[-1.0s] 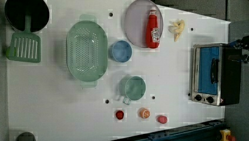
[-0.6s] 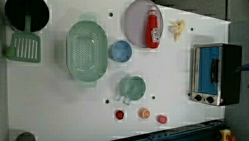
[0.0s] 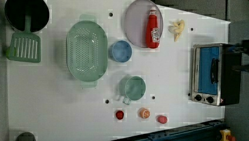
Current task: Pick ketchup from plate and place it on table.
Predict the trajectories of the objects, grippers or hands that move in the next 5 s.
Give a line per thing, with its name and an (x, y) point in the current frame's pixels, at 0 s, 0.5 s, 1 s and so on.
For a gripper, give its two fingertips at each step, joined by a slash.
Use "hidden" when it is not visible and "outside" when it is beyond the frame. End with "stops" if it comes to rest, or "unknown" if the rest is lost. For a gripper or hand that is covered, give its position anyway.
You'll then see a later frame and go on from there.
red ketchup bottle: (153, 30) (153, 30) (153, 30) (153, 29) (153, 29) (152, 28) (159, 22) (175, 25) (197, 32) (204, 46) (184, 64)
black robot gripper: (224, 50)/(232, 68) (185, 46)/(198, 56) (169, 38)/(182, 43) (156, 38)/(169, 41) (149, 36)/(161, 39) (144, 36)/(155, 38) (150, 31)/(161, 33) (165, 33)/(176, 35) (185, 41)/(197, 43) (192, 54)/(204, 56) (173, 70)/(185, 72)

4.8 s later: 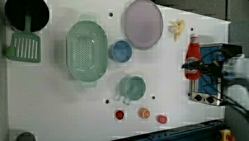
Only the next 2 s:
red ketchup bottle: (193, 60) (170, 70) (161, 73) stops
black robot gripper: (182, 67)/(195, 69) (161, 74)/(173, 77) (171, 66)/(183, 73) (201, 52)/(213, 67) (226, 54)/(236, 70)

